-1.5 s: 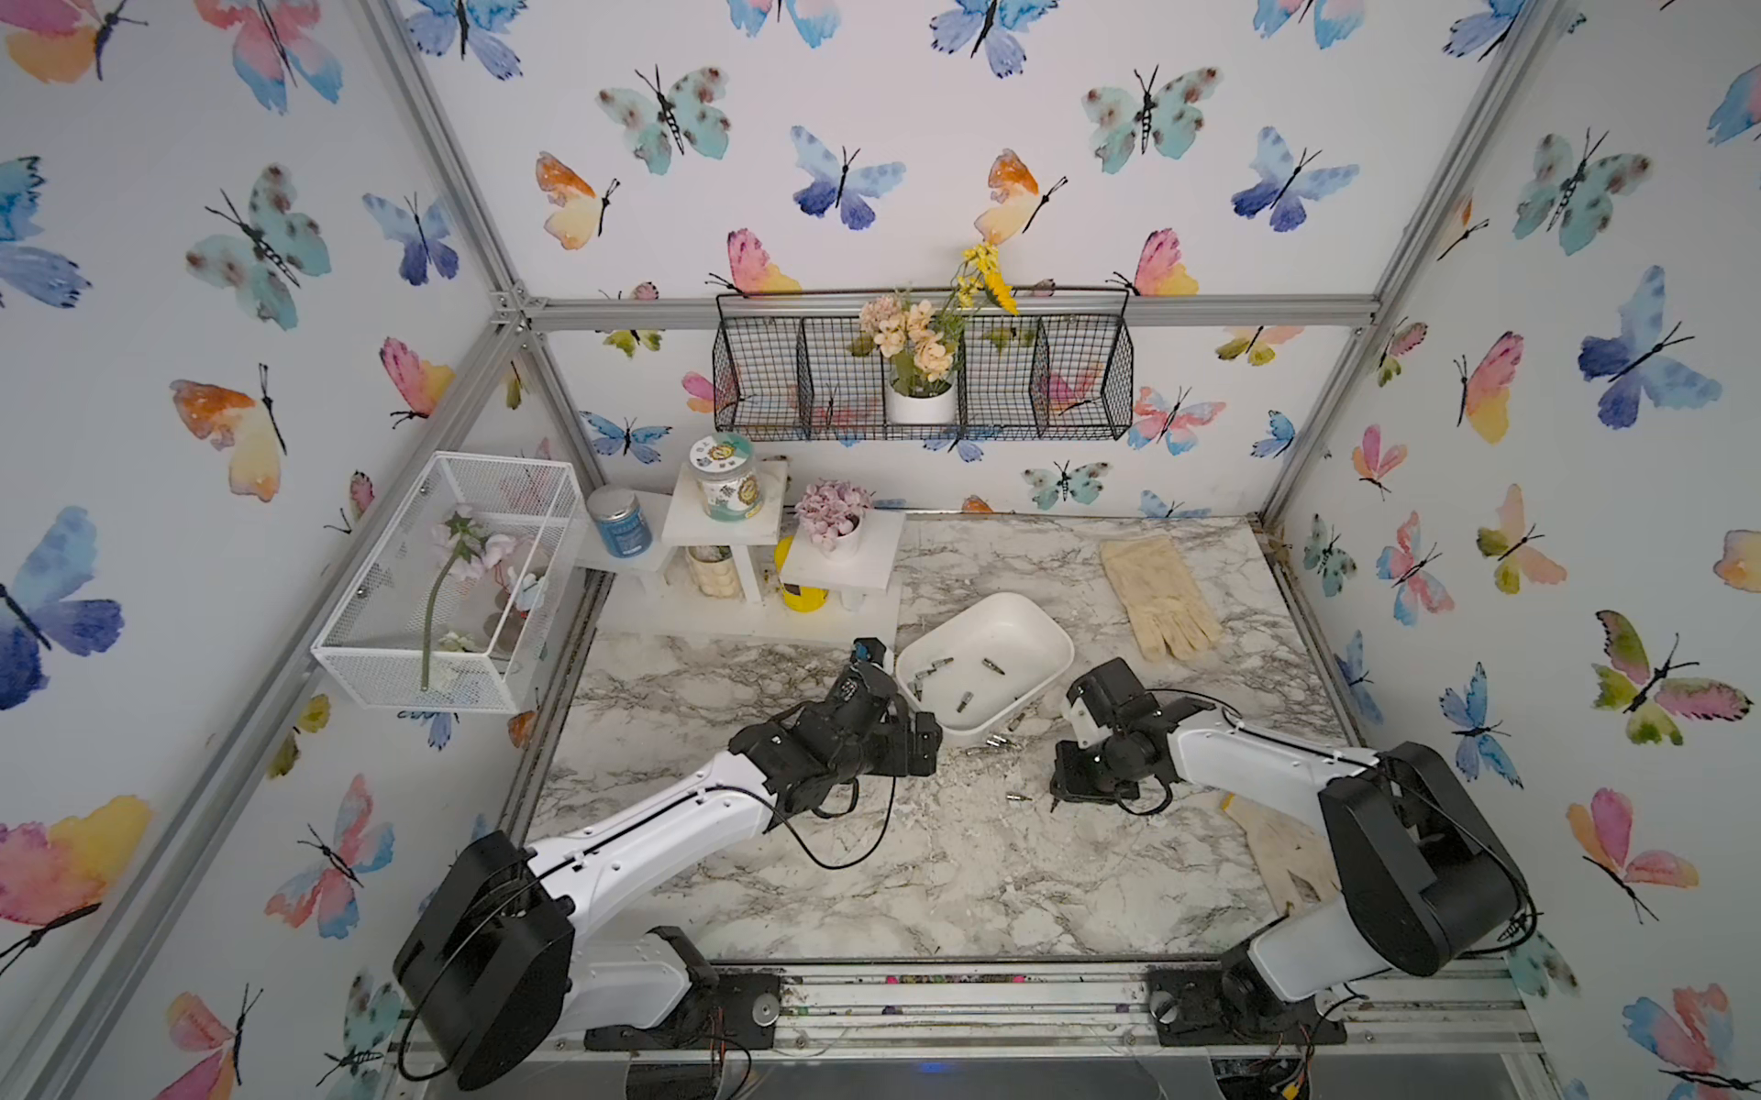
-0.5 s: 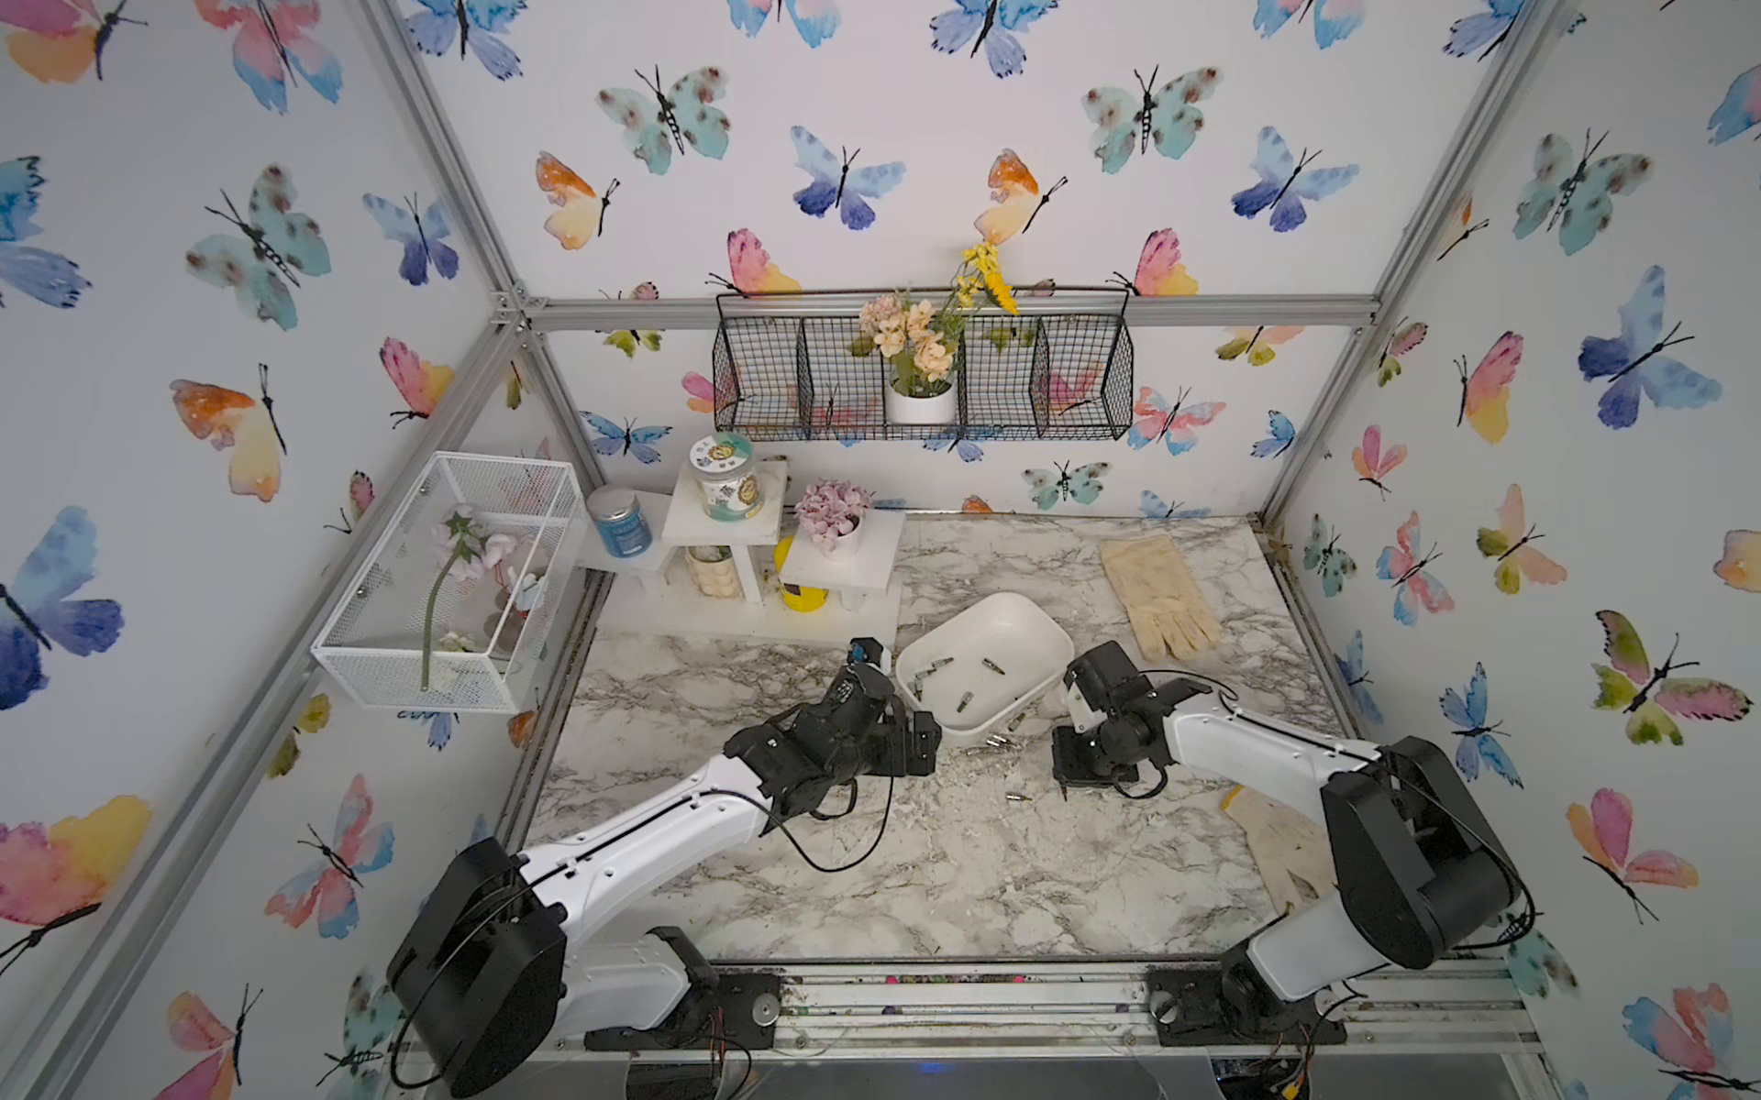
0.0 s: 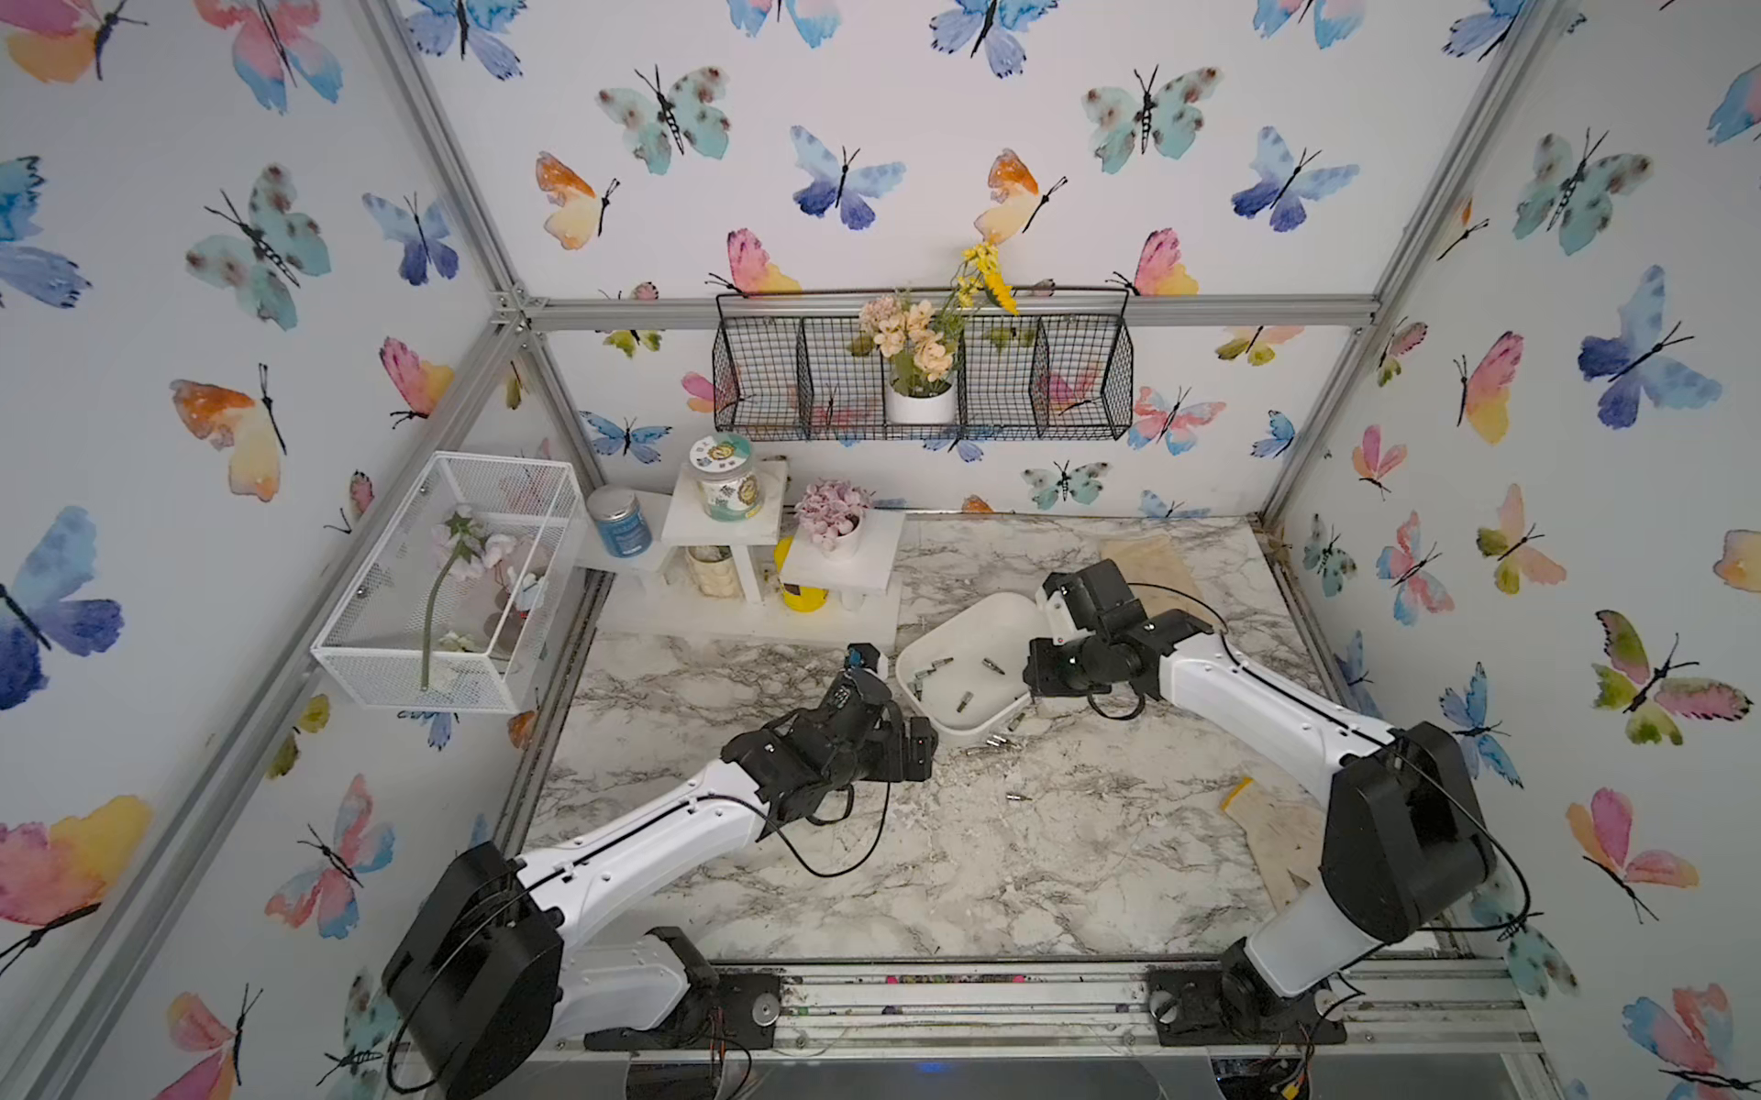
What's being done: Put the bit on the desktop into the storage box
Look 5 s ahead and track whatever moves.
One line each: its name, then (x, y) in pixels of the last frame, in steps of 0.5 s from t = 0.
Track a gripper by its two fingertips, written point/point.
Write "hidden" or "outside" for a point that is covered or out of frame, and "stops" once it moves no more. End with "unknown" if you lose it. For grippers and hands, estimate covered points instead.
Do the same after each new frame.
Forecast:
small metal bit: (1035, 696) (1022, 681) (1009, 666) (998, 659) stops
left gripper: (897, 723)/(930, 731) (920, 735)/(952, 746) (944, 747)/(974, 761) (977, 759)/(1006, 775) (1025, 773)/(1053, 789) (1038, 779)/(1064, 795) (1036, 781)/(1059, 797) (1027, 784)/(1046, 797) (1022, 789)/(1032, 797) stops
right gripper: (1032, 693)/(1032, 685) (1021, 673)/(1019, 658) (1011, 653)/(1006, 632) (1028, 658)/(1024, 631) (1086, 701)/(1085, 669) (1113, 711)/(1117, 678) stops

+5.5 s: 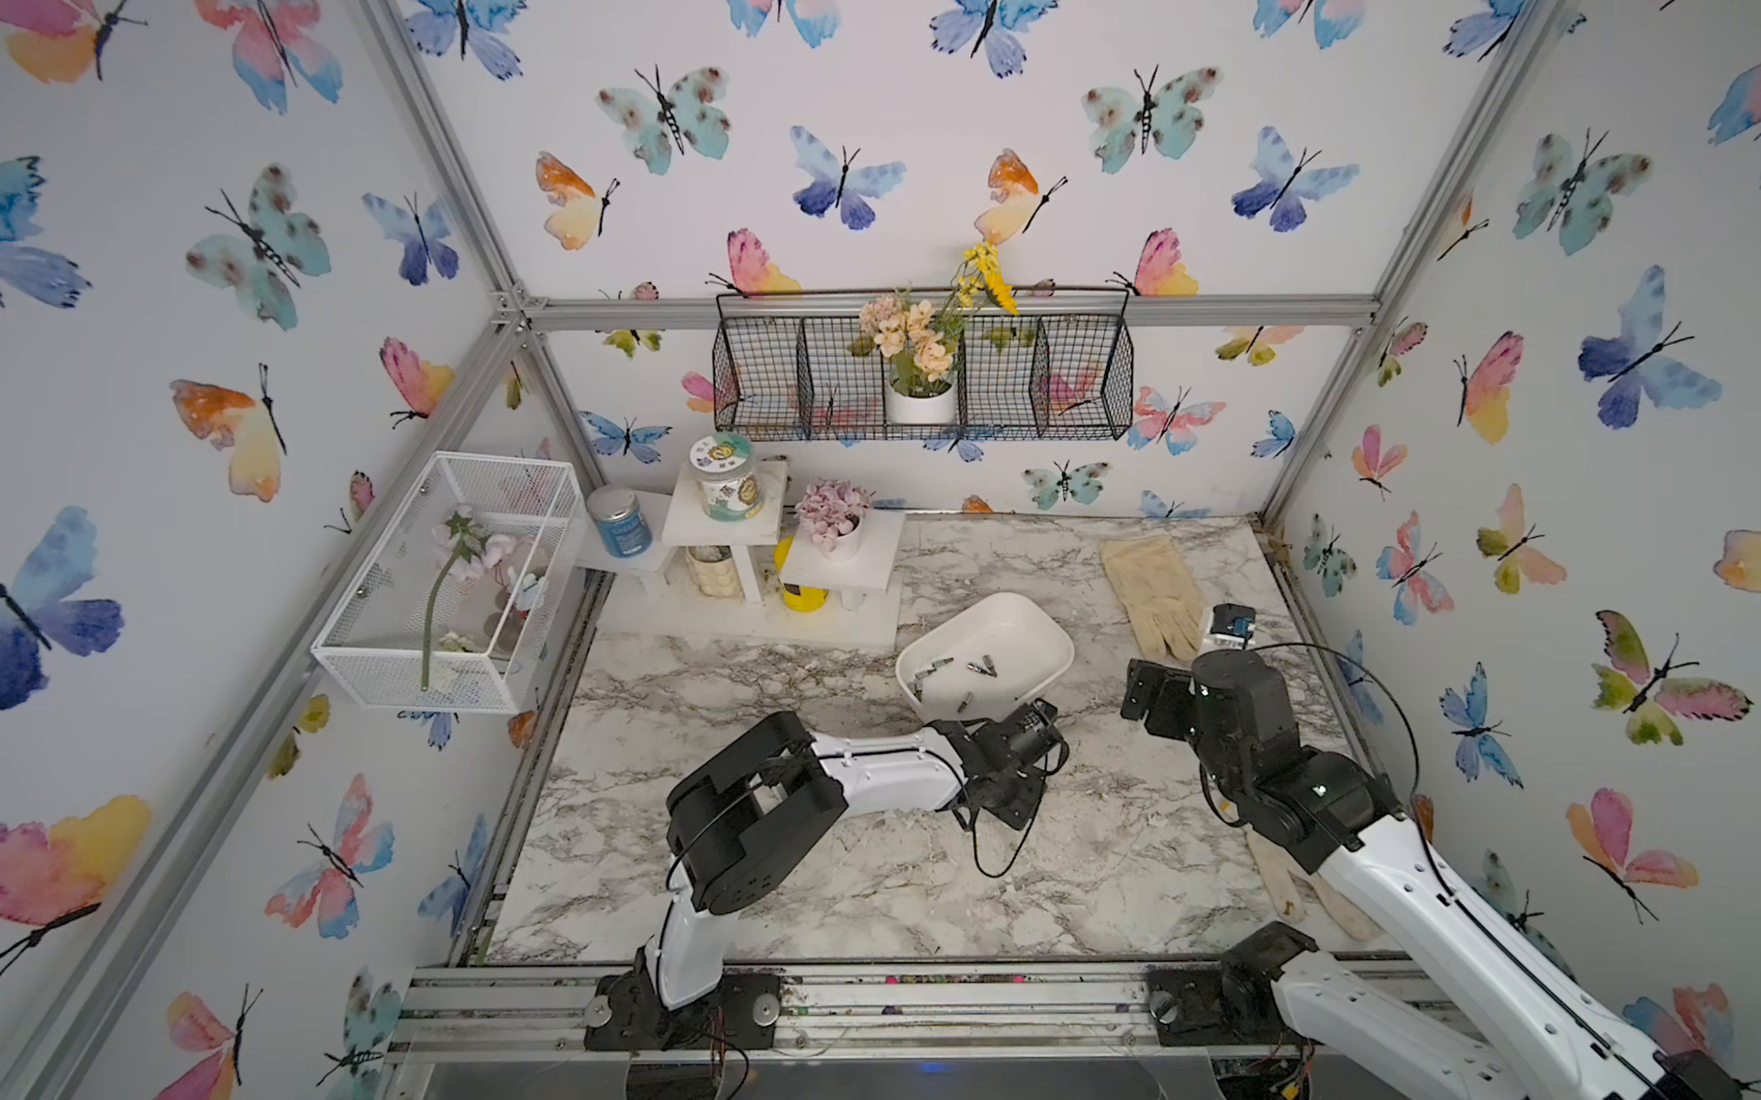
left gripper: (1024, 789)/(1032, 797) (1033, 757)/(1041, 765) (1028, 715)/(1037, 722) (993, 681)/(1001, 687) (971, 664)/(984, 670) (960, 648)/(989, 656) (917, 669)/(948, 677) (879, 706)/(912, 714) (867, 716)/(900, 724) stops
right gripper: (1123, 718)/(1128, 685) (1121, 724)/(1127, 691) (1117, 730)/(1123, 697) (1101, 737)/(1101, 700) (1078, 747)/(1070, 707) (1038, 763)/(1018, 731) (1010, 757)/(988, 733) (986, 733)/(964, 711) (985, 733)/(962, 711) (1003, 740)/(987, 718) (1010, 736)/(1004, 716)

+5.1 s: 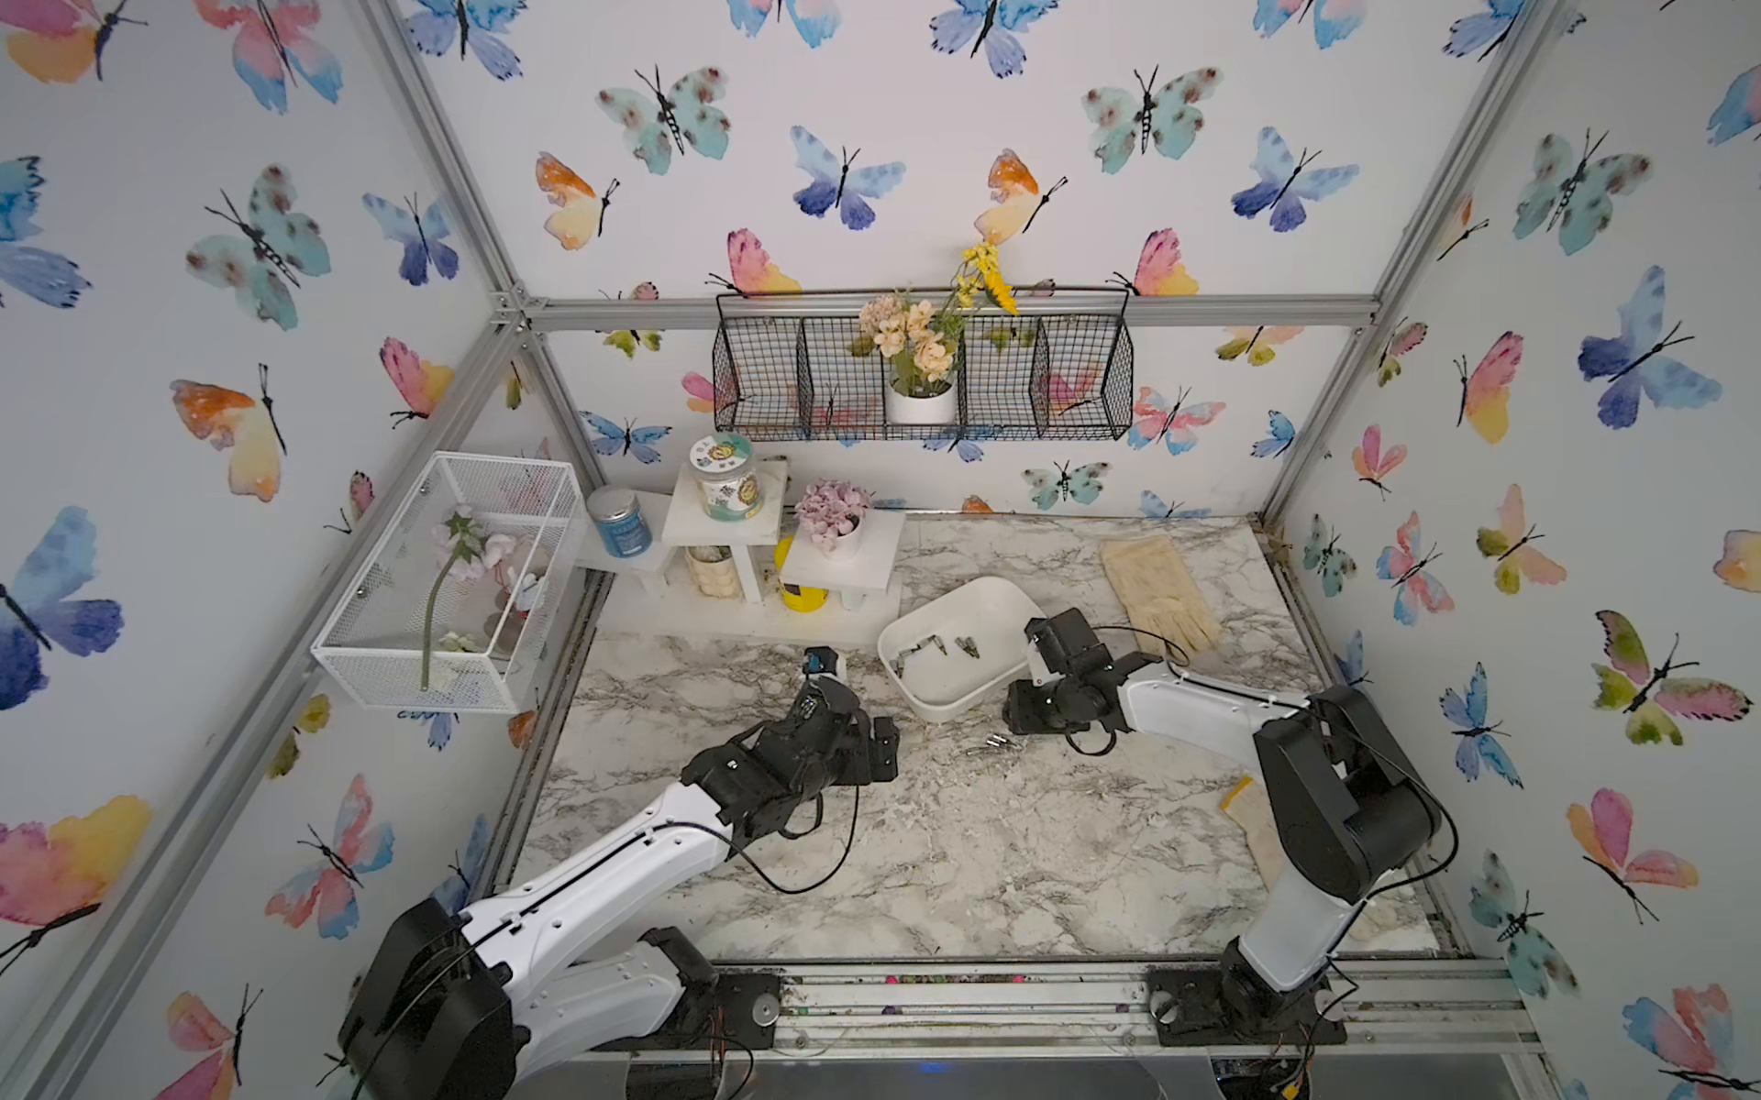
small metal bit: (1010, 734) (1010, 734) (1010, 734) (1010, 734) (1018, 734) (1021, 697) (981, 661) hidden (960, 643) stops
left gripper: (864, 720)/(897, 729) (862, 723)/(895, 731) (863, 723)/(896, 731) (870, 725)/(903, 733) (875, 726)/(908, 734) (884, 728)/(917, 736) (899, 742)/(930, 752) (916, 745)/(944, 758) (956, 743)/(982, 757) (978, 738)/(1000, 752) (988, 736)/(1005, 750)
right gripper: (1010, 734)/(1004, 715) (1010, 734)/(1007, 720) (1011, 736)/(1007, 725) (1013, 737)/(1007, 729) (1021, 737)/(1016, 729) (1024, 700)/(1018, 691) (984, 664)/(978, 656) (972, 655)/(962, 638) (1017, 668)/(1006, 635) (1065, 705)/(1057, 667) (1094, 731)/(1089, 690)

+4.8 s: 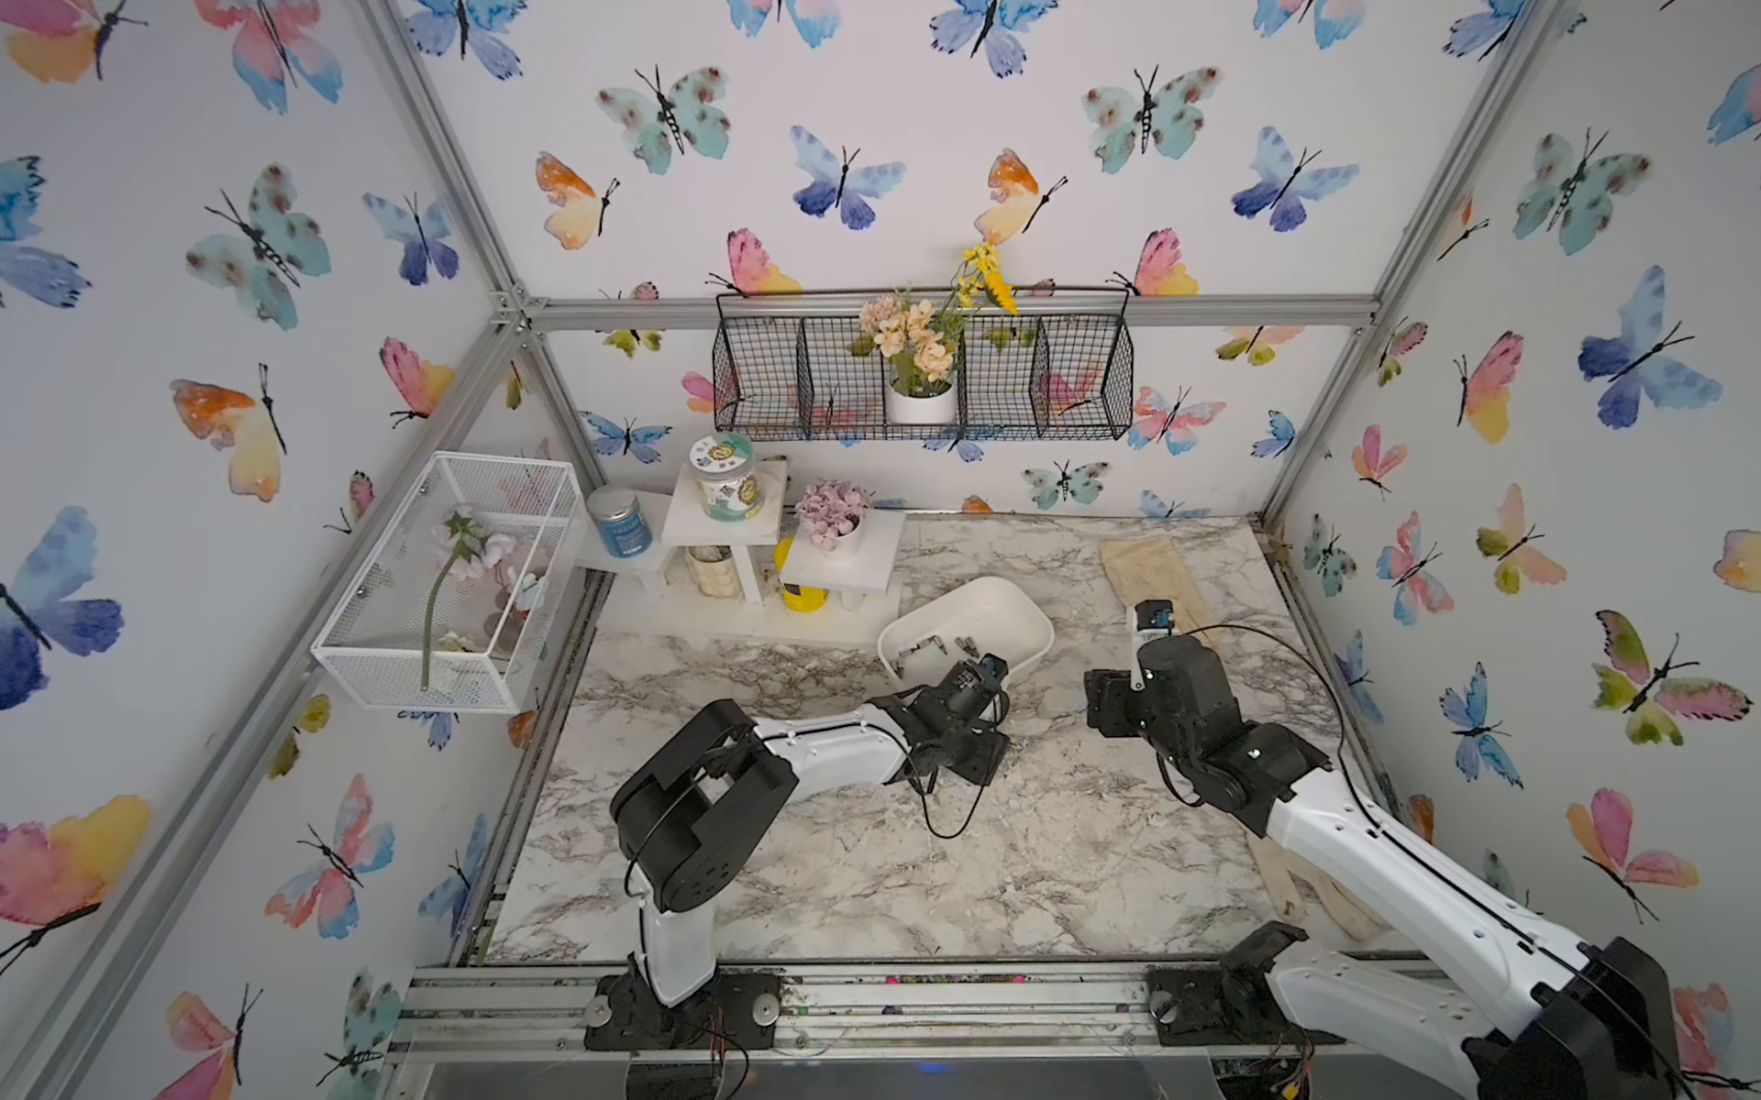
left gripper: (988, 734)/(1007, 748) (989, 739)/(1002, 751) (991, 742)/(999, 751) (989, 740)/(997, 748) (985, 734)/(993, 742) (971, 671)/(980, 676) (948, 643)/(960, 649) (934, 636)/(955, 642) (914, 645)/(944, 654) (879, 684)/(912, 692) (863, 717)/(896, 725)
right gripper: (1092, 731)/(1087, 690) (1095, 733)/(1090, 691) (1095, 734)/(1090, 693) (1093, 737)/(1087, 696) (1087, 745)/(1081, 704) (1073, 748)/(1065, 707) (1050, 755)/(1035, 720) (1024, 754)/(1008, 728) (1015, 755)/(1001, 734) stops

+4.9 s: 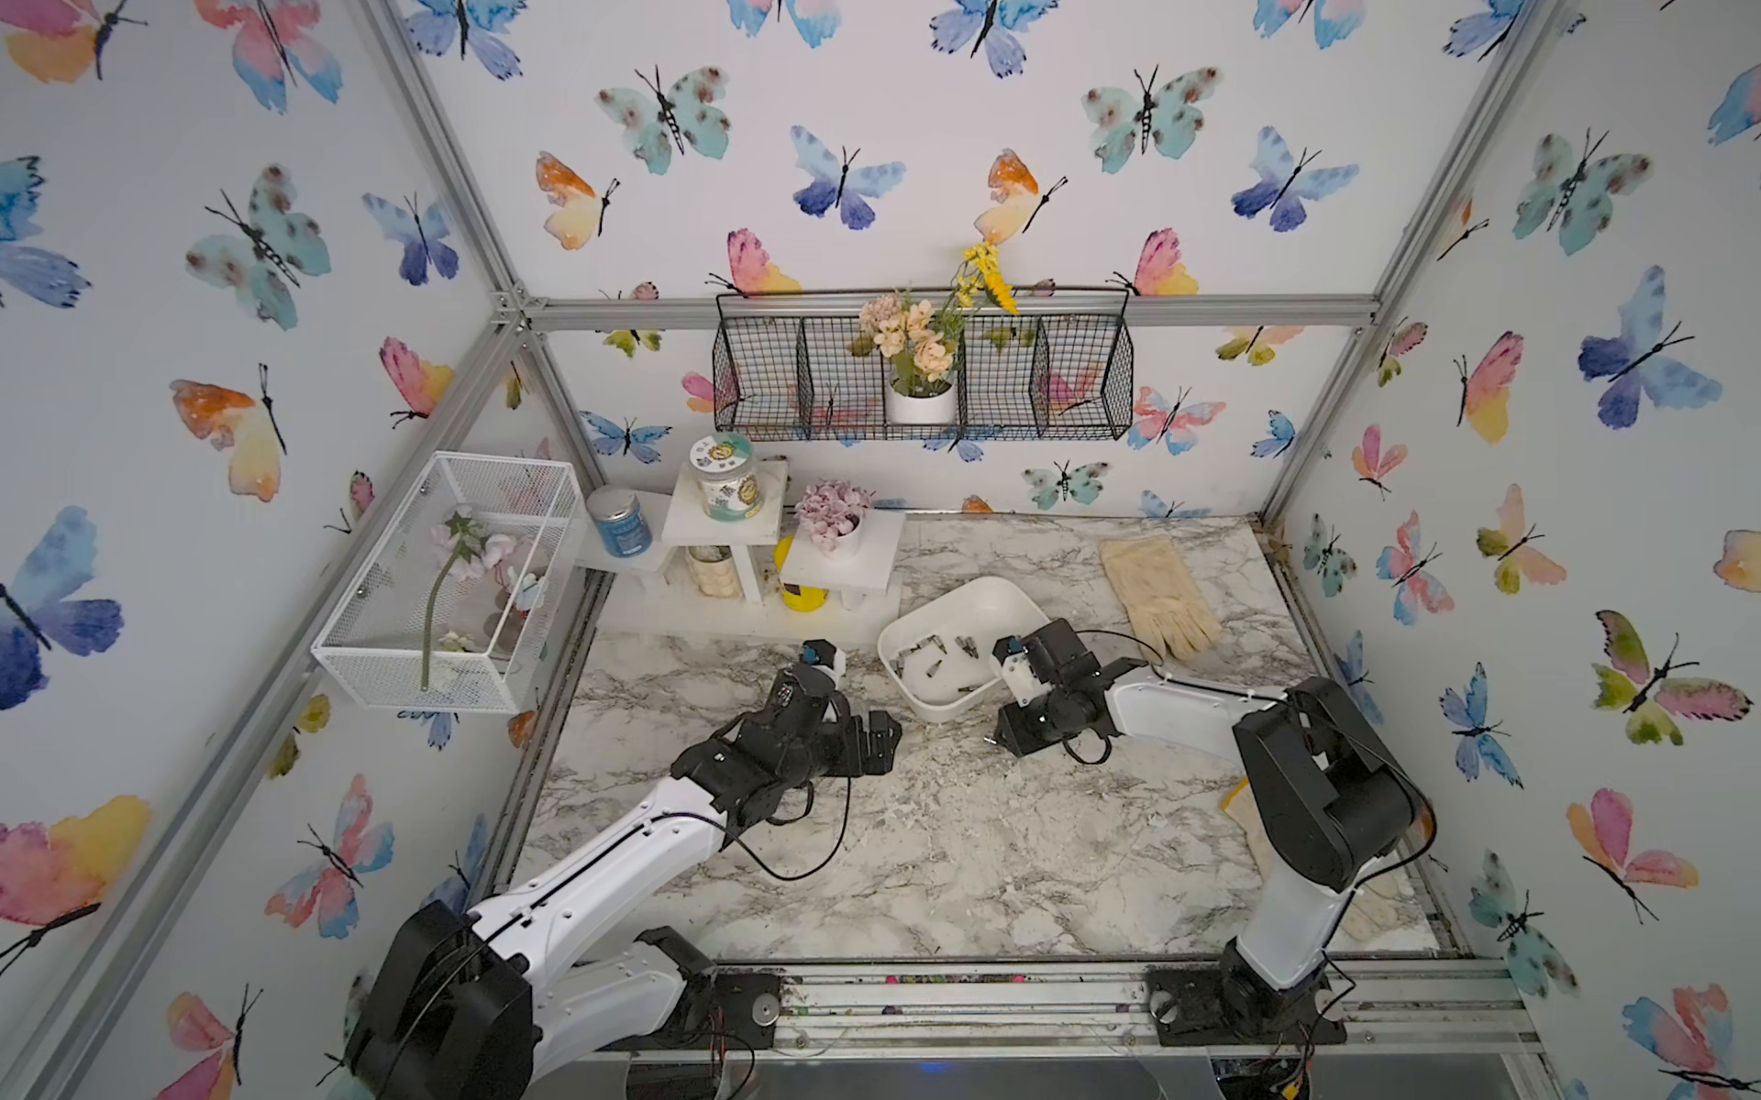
small metal bit: (1001, 740) (1001, 740) hidden hidden hidden hidden hidden (952, 660) stops
left gripper: (864, 715)/(897, 723) (861, 723)/(894, 731) (861, 725)/(894, 733) (861, 726)/(894, 734) (860, 727)/(893, 736) (859, 728)/(892, 737) (855, 728)/(888, 735) (850, 726)/(885, 733) (838, 723)/(874, 729) stops
right gripper: (1004, 751)/(996, 734) (1001, 745)/(996, 737) (1001, 747)/(996, 738) (1001, 748)/(996, 740) (992, 712)/(985, 702) (982, 675)/(974, 665) (981, 668)/(969, 652) (982, 668)/(967, 646) (1003, 704)/(986, 672) (1010, 759)/(991, 731) (1007, 773)/(988, 751)

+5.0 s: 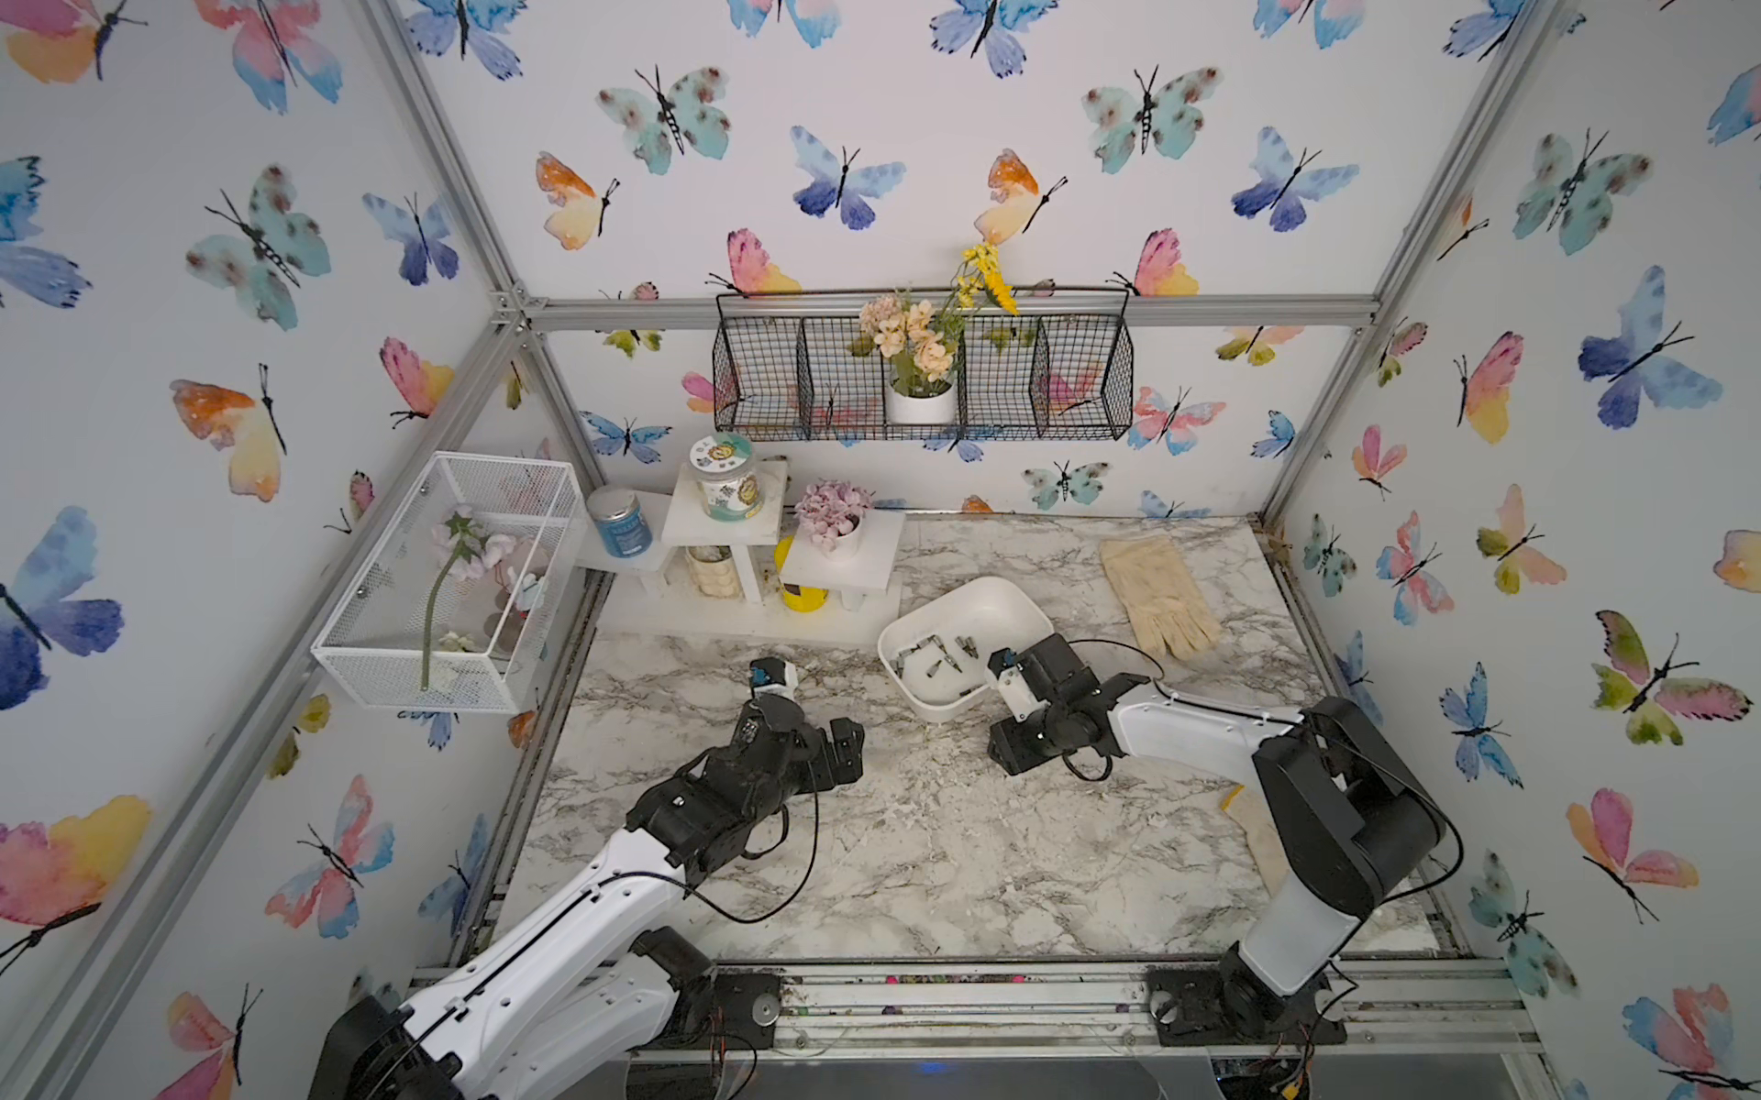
small metal bit: (1004, 773) (1004, 773) (1004, 773) (1001, 767) (1013, 751) (977, 690) (951, 687) stops
left gripper: (826, 723)/(861, 729) (826, 723)/(861, 729) (826, 723)/(861, 729) (826, 723)/(861, 729) (826, 723)/(861, 729) (818, 724)/(852, 727) (809, 725)/(846, 727) (790, 718)/(836, 715) (744, 685)/(821, 676) (661, 702)/(777, 665) (594, 718)/(699, 663)
right gripper: (1007, 773)/(988, 751) (999, 767)/(985, 754) (1001, 767)/(993, 759) (1001, 764)/(993, 759) (1015, 751)/(1007, 745) (979, 690)/(971, 683) (954, 685)/(942, 671) (952, 665)/(933, 627) (1028, 681)/(1024, 623) (1087, 701)/(1091, 643) (1112, 701)/(1120, 643)

